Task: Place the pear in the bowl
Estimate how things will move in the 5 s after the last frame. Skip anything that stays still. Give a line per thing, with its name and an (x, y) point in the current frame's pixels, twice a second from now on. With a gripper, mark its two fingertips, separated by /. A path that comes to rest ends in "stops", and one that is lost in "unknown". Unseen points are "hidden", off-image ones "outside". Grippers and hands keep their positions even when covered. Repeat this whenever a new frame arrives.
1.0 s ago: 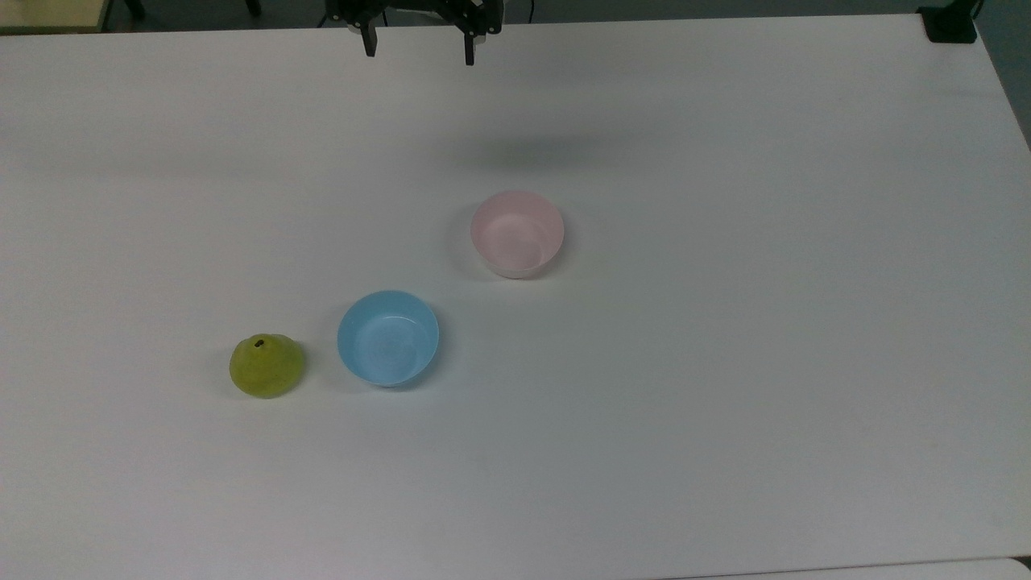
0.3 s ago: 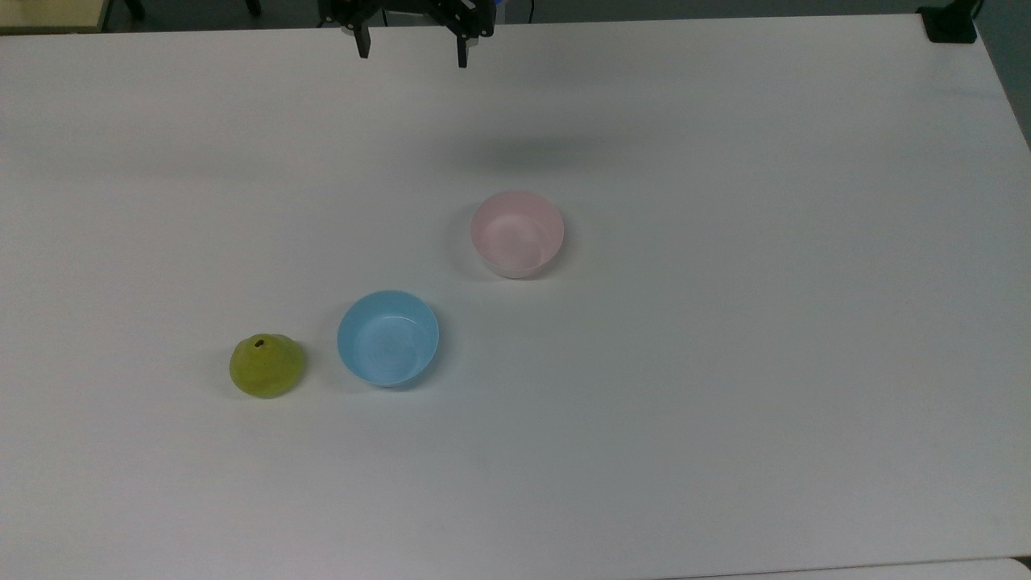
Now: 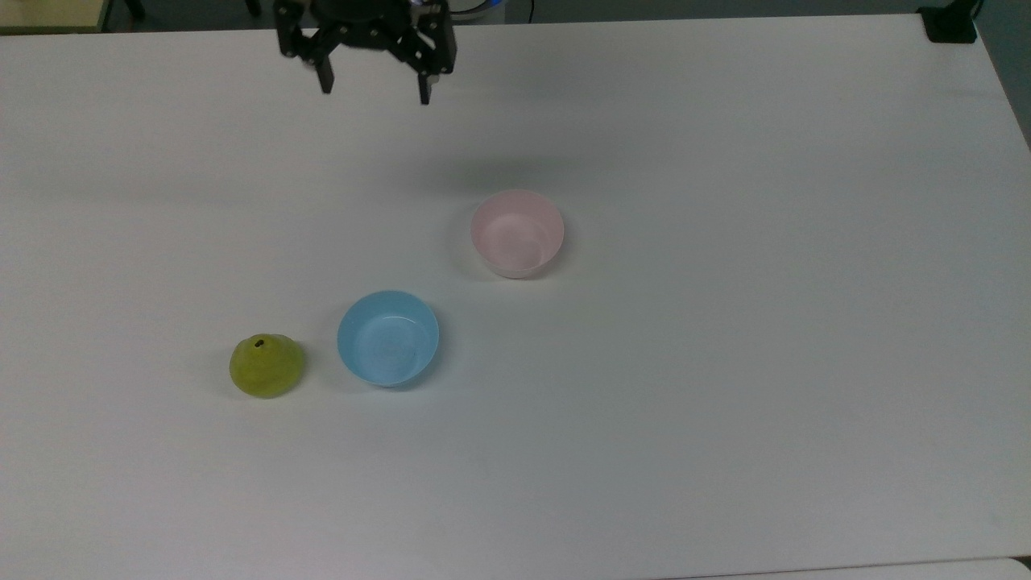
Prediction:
green pear: (267, 366) (267, 366) (267, 366) (266, 366) (263, 366) (255, 367) (247, 359) (254, 298) (371, 253) (473, 235) (515, 224)
gripper: (336, 87)/(425, 97) (270, 192)/(355, 201) (261, 289)/(342, 298) (226, 328)/(305, 340) (215, 345)/(291, 358) (223, 363)/(285, 373) (214, 360)/(275, 371) (221, 295)/(285, 305) (368, 245)/(431, 249) (476, 234)/(535, 235) (496, 229)/(552, 229)

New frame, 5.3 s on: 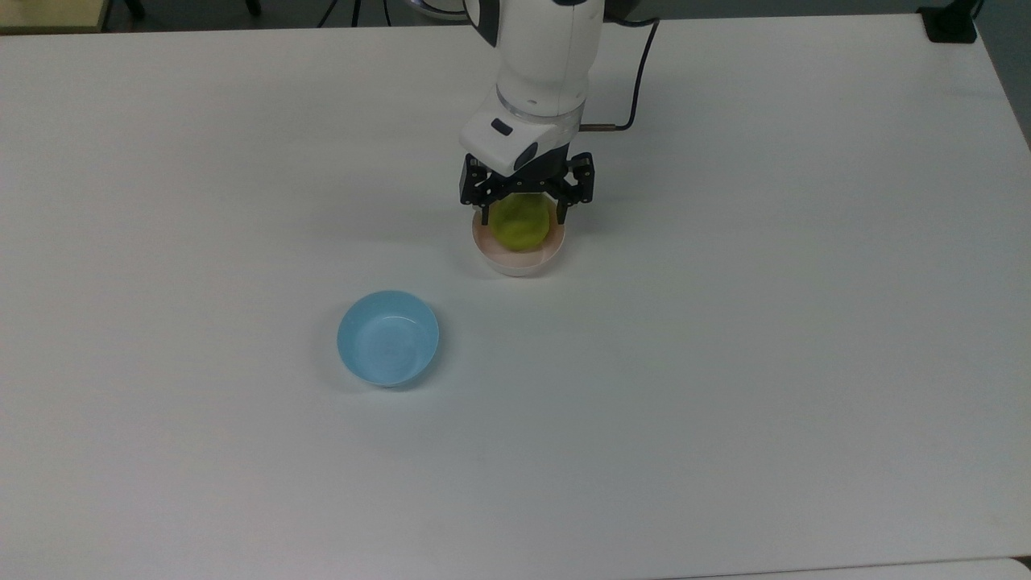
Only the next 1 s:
gripper: (494, 226)/(565, 226) (486, 186)/(565, 190) (414, 73)/(501, 78)

